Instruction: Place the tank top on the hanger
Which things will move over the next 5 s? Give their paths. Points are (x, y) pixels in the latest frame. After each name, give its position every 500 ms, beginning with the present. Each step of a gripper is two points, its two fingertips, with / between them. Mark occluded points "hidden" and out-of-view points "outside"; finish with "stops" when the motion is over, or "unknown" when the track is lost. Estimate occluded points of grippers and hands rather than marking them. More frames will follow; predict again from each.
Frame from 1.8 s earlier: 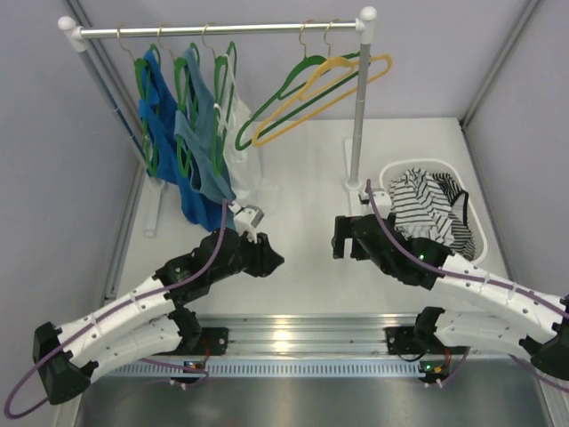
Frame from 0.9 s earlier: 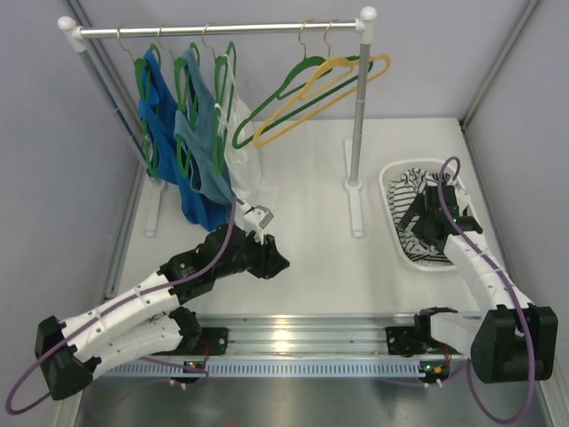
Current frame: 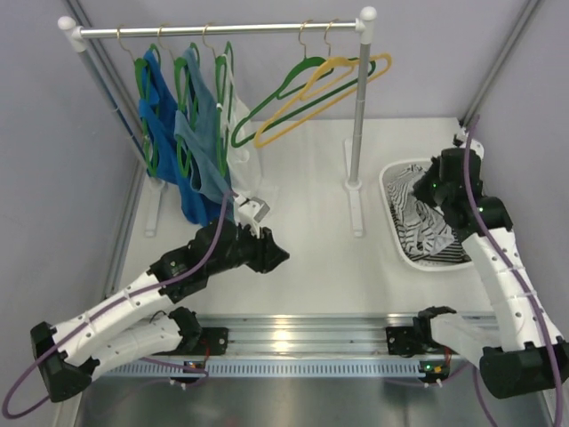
white tank top with black stripes: (421, 211) (358, 212) (350, 228) (342, 245) (340, 249) (340, 248) (326, 251) (322, 256) stops
robot's left gripper: (280, 250)/(288, 254) (250, 213)/(260, 216) (245, 212)/(256, 215) (266, 227)/(277, 231) (269, 231)/(279, 235) (266, 231)/(276, 235) (254, 229)/(269, 233) (260, 245)/(273, 247) (279, 259)/(290, 262) (278, 260)/(288, 263) (281, 257)/(290, 260)
robot's right gripper: (415, 185)/(416, 185) (312, 184)/(313, 184) (302, 225)/(322, 221) (417, 222)/(436, 237) (420, 230)/(432, 243) (420, 203)/(421, 203) (311, 215)/(312, 215) (294, 274)/(305, 272) (333, 277)/(346, 279) (365, 275)/(383, 283) (370, 263)/(385, 269)

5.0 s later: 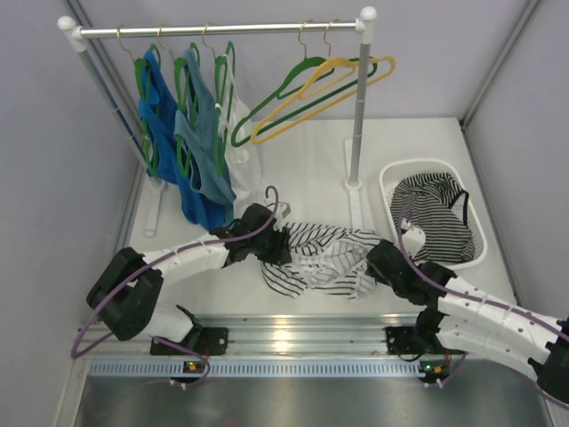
white tank top with black stripes: (322, 259) (316, 254) (336, 191) (322, 223) (319, 240) (316, 247) stops
robot's left gripper: (282, 257)/(290, 259) (285, 245)/(285, 245) (257, 155)/(257, 155) (261, 186)/(261, 186) (262, 268)/(268, 269) (267, 241)/(276, 246) (254, 108)/(269, 116) (270, 83)/(282, 89) (276, 79)/(288, 87) (283, 88)/(289, 92) (288, 90)/(289, 91)
robot's right gripper: (370, 263)/(383, 268) (371, 242)/(372, 243) (384, 137)/(385, 137) (346, 179)/(347, 179) (352, 267)/(356, 267) (348, 253)/(366, 254) (346, 248)/(364, 249) (346, 249)/(363, 248) (346, 251)/(364, 250) stops

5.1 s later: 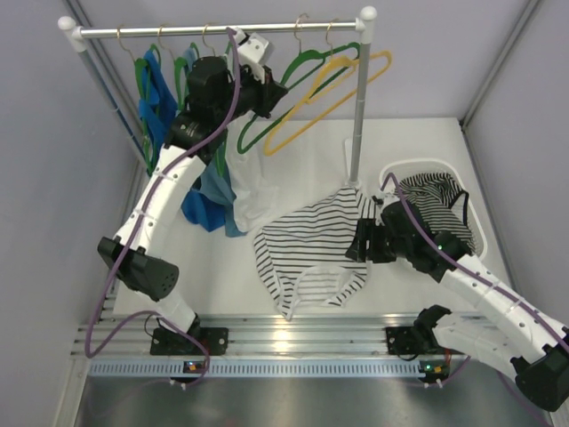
green plastic hanger: (299, 89) (285, 87) (265, 115) (258, 185) (258, 231) (267, 257) (272, 266) (278, 269) (284, 273) (297, 269) (307, 264)
robot's left gripper: (284, 87)/(284, 88) (269, 89)/(270, 90) (251, 121)/(252, 122) (245, 186)/(245, 186) (243, 230)/(244, 230) (251, 251)/(252, 252) (260, 261)/(261, 261) (266, 265)/(266, 265) (273, 266)/(274, 266) (285, 264)/(286, 264) (292, 259)/(292, 259)
robot's right gripper: (347, 254)/(364, 253) (347, 254)/(364, 253) (347, 256)/(365, 256) (349, 257)/(366, 257) (356, 272)/(372, 272) (345, 281)/(360, 281) (344, 277)/(356, 278) (355, 275)/(355, 276) (353, 264)/(353, 264) (347, 247)/(348, 247) (345, 230)/(345, 230)

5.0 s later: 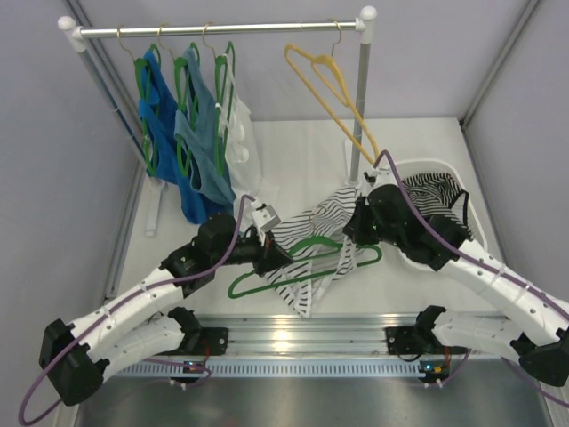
green plastic hanger: (308, 263) (319, 259) (324, 260) (326, 260) (329, 263) (332, 268) (333, 271) (334, 275) stops
robot's left gripper: (293, 259)/(293, 259) (301, 255)/(301, 256) (305, 257)/(305, 257) (310, 257)/(310, 258) (309, 245)/(315, 250) (281, 229)/(292, 231) (276, 286)/(284, 287) (293, 306)/(301, 305) (302, 310)/(310, 309) (306, 315)/(314, 315) (313, 315)/(315, 314)
robot's right gripper: (345, 229)/(346, 229) (346, 219)/(367, 216) (321, 231)/(343, 222) (320, 229)/(330, 226) (326, 229)/(327, 229) (332, 237)/(333, 237) stops

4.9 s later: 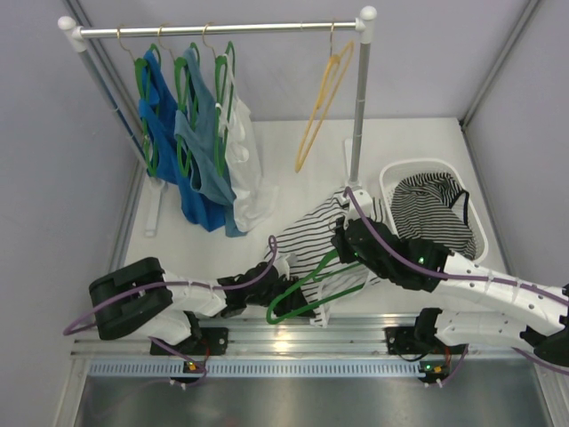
white tank top with black stripes: (325, 252) (326, 253) (327, 252) (332, 250) (333, 250) (334, 249) (335, 249) (336, 245) (337, 246) (338, 244) (340, 242)
green plastic hanger: (335, 277) (337, 275) (338, 267) (350, 255) (357, 249) (362, 247) (363, 246) (360, 244) (358, 235) (353, 236) (350, 233)
robot's left gripper: (311, 315)/(316, 315) (316, 312)/(316, 312) (300, 291)/(300, 291) (284, 281)/(284, 281) (280, 281)/(280, 281) (278, 276)/(278, 276) (285, 263)/(285, 263) (302, 243)/(302, 243) (283, 248)/(283, 248) (296, 240)/(296, 240) (306, 233)/(306, 233)
robot's right gripper: (333, 239)/(334, 238) (337, 238)/(338, 238) (343, 229)/(344, 229) (359, 216)/(360, 216) (369, 212)/(370, 212) (378, 210)/(379, 210) (377, 212)/(378, 212) (371, 209)/(373, 209) (378, 197)/(379, 197) (371, 201)/(372, 201) (369, 193)/(370, 193)

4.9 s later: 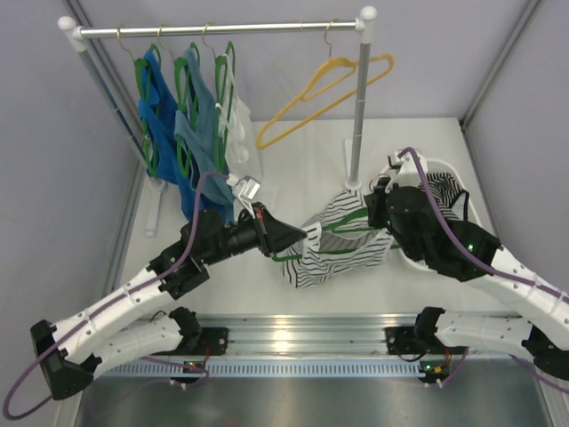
green plastic hanger: (350, 233) (349, 231) (347, 231) (345, 233) (344, 233) (343, 233) (343, 232) (343, 232) (342, 227) (341, 222) (339, 220)
robot's left gripper: (305, 232)/(305, 232) (298, 235)/(301, 237) (281, 211)/(299, 229) (292, 225)/(304, 242) (306, 242)/(310, 250) (311, 247)/(312, 248) (306, 246)/(306, 247) (309, 244)/(310, 245) (307, 245)/(307, 246) (304, 240)/(305, 241) (302, 241)/(303, 242)
robot's right gripper: (368, 196)/(369, 196) (367, 191)/(368, 191) (363, 193)/(364, 193) (359, 193)/(360, 192) (357, 192)/(358, 191) (356, 193)/(357, 193) (352, 195)/(374, 189) (359, 197)/(394, 191) (351, 203)/(387, 194) (359, 211)/(386, 206) (355, 214)/(379, 210)

